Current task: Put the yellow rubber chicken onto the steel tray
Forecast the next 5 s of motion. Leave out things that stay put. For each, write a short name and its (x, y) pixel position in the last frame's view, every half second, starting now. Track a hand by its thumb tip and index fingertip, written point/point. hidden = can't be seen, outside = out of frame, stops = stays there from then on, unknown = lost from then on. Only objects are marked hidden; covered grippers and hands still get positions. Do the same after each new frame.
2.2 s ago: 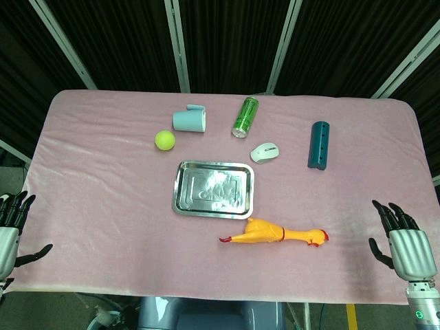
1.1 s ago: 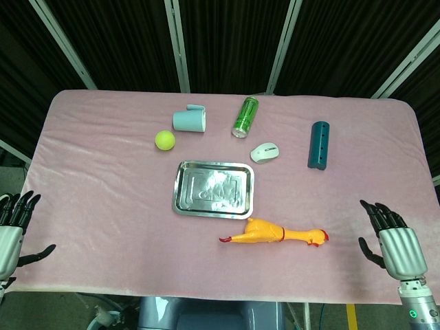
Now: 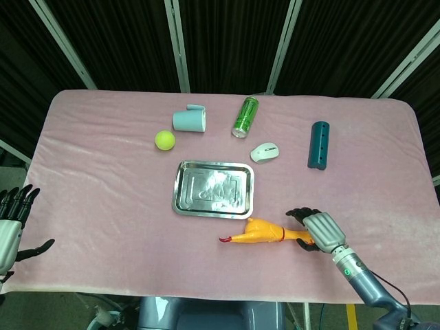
yellow rubber chicken: (273, 234) (273, 234) (272, 233) (270, 231) (268, 230) (261, 230) (254, 223) (251, 219) stops
left hand: (54, 240)/(39, 189) (56, 240)/(43, 189) (54, 241)/(41, 190) (60, 241)/(49, 190) (81, 240)/(75, 189) (141, 233)/(146, 186) (189, 239)/(201, 194) (217, 238)/(228, 197) (230, 226)/(240, 197) (235, 219)/(245, 200) (238, 218)/(248, 201)
right hand: (297, 239)/(286, 214) (297, 241)/(287, 216) (290, 238)/(287, 225) (289, 237)/(288, 227) (290, 238)/(290, 227) (285, 236)/(284, 225) (277, 229)/(276, 218) stops

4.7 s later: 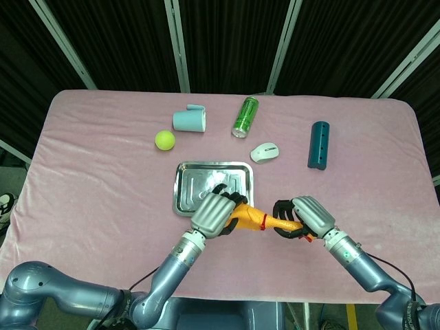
yellow rubber chicken: (253, 219) (254, 218) (255, 216) (256, 216) (256, 217) (255, 219) (255, 219) (258, 219) (262, 216) (254, 207) (231, 197)
left hand: (237, 219)/(247, 201) (239, 217)/(248, 200) (237, 228)/(248, 189) (238, 228)/(249, 188) (241, 227)/(250, 194) (242, 224)/(249, 202) (242, 223)/(249, 204) (244, 227)/(249, 194) (229, 225)/(233, 181) (179, 219)/(178, 175) (128, 218)/(121, 177)
right hand: (274, 228)/(275, 217) (276, 227)/(276, 217) (277, 224)/(278, 214) (277, 224)/(278, 214) (278, 225)/(279, 215) (277, 227)/(277, 217) (277, 228)/(277, 218) (280, 227)/(280, 217) (284, 223)/(285, 213) (276, 214)/(277, 204) (254, 203)/(255, 193)

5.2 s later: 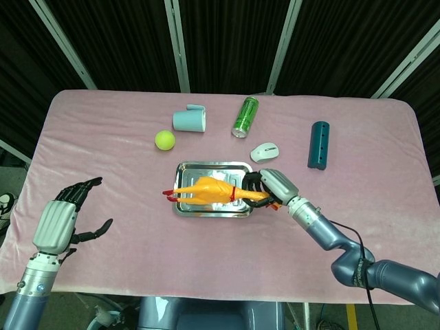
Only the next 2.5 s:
yellow rubber chicken: (221, 192) (214, 187) (215, 190) (219, 196) (223, 199) (223, 199)
left hand: (112, 219)/(102, 178) (111, 218)/(100, 177) (111, 216)/(100, 176) (109, 214)/(97, 174) (102, 210)/(87, 170) (73, 207)/(56, 166)
right hand: (243, 199)/(244, 189) (234, 192)/(235, 182) (236, 193)/(235, 178) (240, 197)/(231, 160) (255, 191)/(249, 151) (308, 176)/(306, 147)

